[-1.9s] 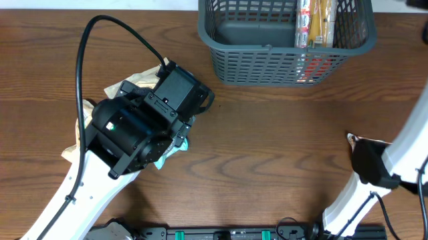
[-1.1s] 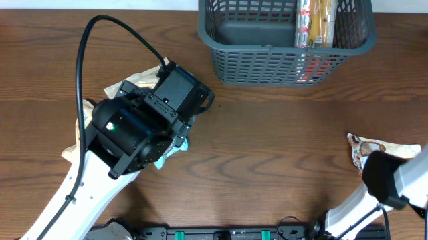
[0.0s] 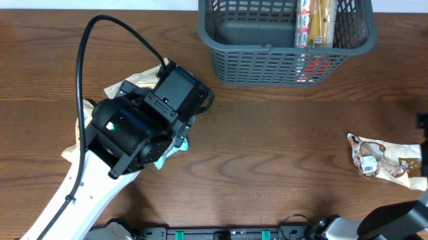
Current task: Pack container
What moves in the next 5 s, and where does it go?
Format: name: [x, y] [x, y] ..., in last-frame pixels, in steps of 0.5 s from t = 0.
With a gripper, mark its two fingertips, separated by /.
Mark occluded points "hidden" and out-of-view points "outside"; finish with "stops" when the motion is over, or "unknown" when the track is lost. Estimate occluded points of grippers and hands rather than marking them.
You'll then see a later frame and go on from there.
beige snack pouch with brown print: [388, 161] [388, 161] [388, 161] [388, 161] [388, 161] [387, 161] [385, 162] [390, 150] hidden [371, 5] [350, 15]
robot's right gripper: [418, 135]/[423, 173] [394, 153]/[396, 187] [388, 153]/[393, 186] [379, 152]/[384, 184] [380, 153]/[386, 184] [377, 156]/[383, 187] [378, 162]/[381, 183] [379, 170]/[379, 170] outside outside outside

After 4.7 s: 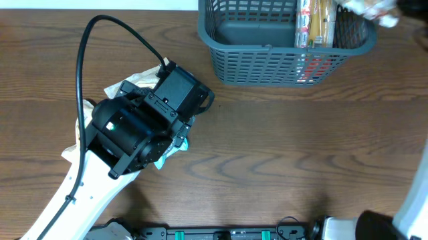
beige snack pouch with brown print: [371, 5] [337, 22] [326, 24] [325, 23] [299, 28] [267, 35] [251, 51] stops
gray plastic basket: [286, 36] [286, 36] [286, 36] [286, 36] [287, 37] [288, 37] [297, 41] stops
robot's left gripper: [130, 96]/[171, 118] [130, 96]/[170, 118] [129, 97]/[170, 119] [129, 97]/[170, 119] [129, 98]/[169, 120] [129, 98]/[169, 120] [129, 97]/[170, 119] [141, 104]/[181, 126] [116, 83]/[163, 82] [64, 76]/[106, 56] [98, 89]/[122, 63]
robot's right gripper: outside [340, 5]/[340, 5] [331, 23]/[332, 23] [331, 27]/[335, 27] [320, 32]/[339, 31] [324, 6]/[356, 5] outside outside outside outside outside

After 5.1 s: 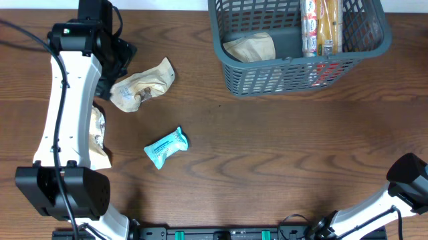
crumpled beige pouch: [141, 86] [141, 86] [141, 86] [141, 86] [141, 86] [142, 90] [144, 96] [151, 87] [165, 56] [211, 34] [259, 16]
robot's left gripper: [108, 91]/[125, 59] [134, 93]/[134, 58] [142, 100]/[142, 70] [140, 102]/[137, 73] [142, 105]/[137, 79] [142, 109]/[138, 84] [140, 99]/[140, 98] [139, 103]/[139, 102] [139, 35]/[141, 33] outside outside

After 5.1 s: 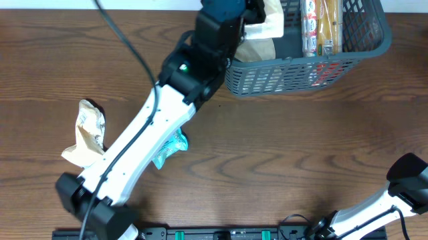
crumpled beige pouch: [264, 13] [268, 23] [265, 26] [274, 41] [279, 41] stops
robot's left gripper: outside outside [247, 10]/[259, 8] [244, 10]/[263, 9] outside [88, 80]/[131, 78] [89, 115]/[130, 110] [142, 138]/[173, 146] [138, 156]/[172, 164] [153, 129]/[182, 146] [151, 142]/[177, 155]

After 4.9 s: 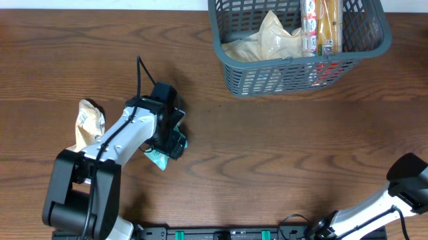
small turquoise packet: [167, 149] [167, 149] [167, 149] [167, 149] [167, 149] [167, 147] [166, 145] [171, 71] [235, 46] [265, 41] [268, 36]
robot's left gripper: [150, 140]/[176, 154] [155, 143]/[180, 157] [152, 144]/[178, 158] [148, 143]/[174, 157] [149, 141]/[175, 156] [155, 145]/[168, 152] [161, 148]/[162, 149] [167, 79]/[168, 80] [226, 47]/[227, 49] [260, 42]/[261, 43] [265, 37]/[266, 38]

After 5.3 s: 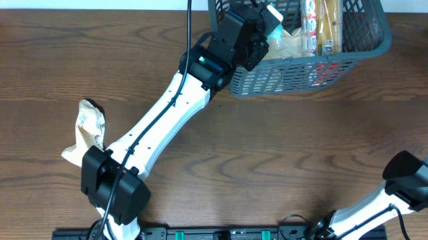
small turquoise packet: [270, 33] [261, 27] [244, 57] [239, 65] stops
robot's left gripper: [257, 33]/[258, 34] [248, 28]/[250, 30] [242, 23]/[253, 33] [224, 5]/[238, 14] [104, 39]/[147, 54] [133, 63]/[178, 85] [58, 101]/[104, 91] [79, 134]/[116, 123] [62, 148]/[96, 132] [59, 150]/[92, 137] [65, 151]/[97, 140]

